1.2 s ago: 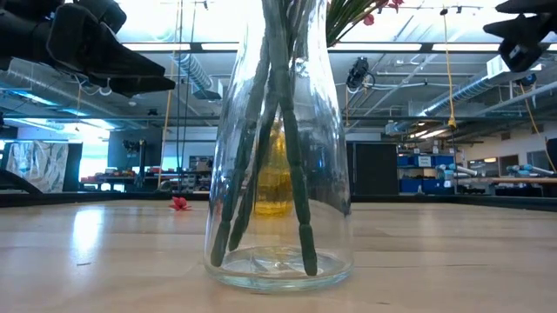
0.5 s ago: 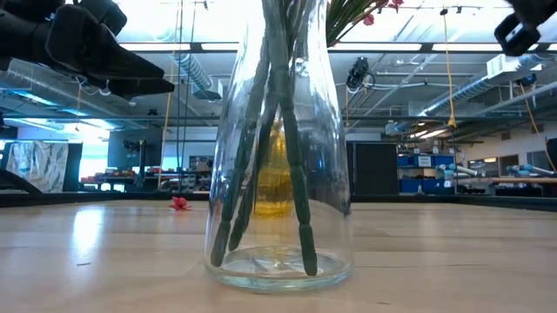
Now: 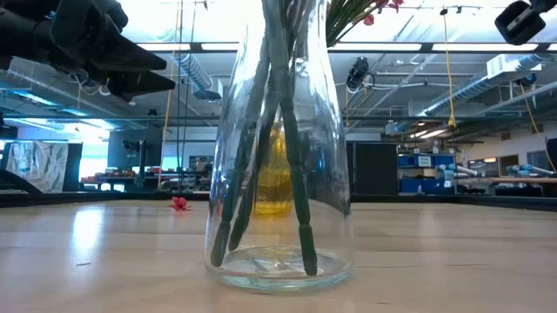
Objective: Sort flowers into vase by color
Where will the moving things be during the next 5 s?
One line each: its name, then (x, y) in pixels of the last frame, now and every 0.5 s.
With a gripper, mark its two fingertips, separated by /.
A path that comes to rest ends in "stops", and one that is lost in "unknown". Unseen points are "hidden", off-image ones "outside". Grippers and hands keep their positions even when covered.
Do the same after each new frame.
robot's left gripper: (174, 86)/(165, 67) (179, 87)/(171, 66) (187, 101)/(179, 82) (190, 115)/(181, 100) (188, 126)/(160, 125) (168, 112)/(132, 109) (148, 113)/(109, 113) (133, 80)/(87, 69) (135, 93)/(90, 82) (136, 86)/(92, 73) (136, 86)/(92, 73)
robot's right gripper: outside outside (441, 49)/(440, 60) (444, 83)/(441, 93) (434, 96)/(432, 102) (433, 93)/(432, 101) (430, 86)/(429, 94) (431, 86)/(430, 94) (453, 74)/(447, 82) (448, 76)/(442, 83) (448, 76)/(442, 83)

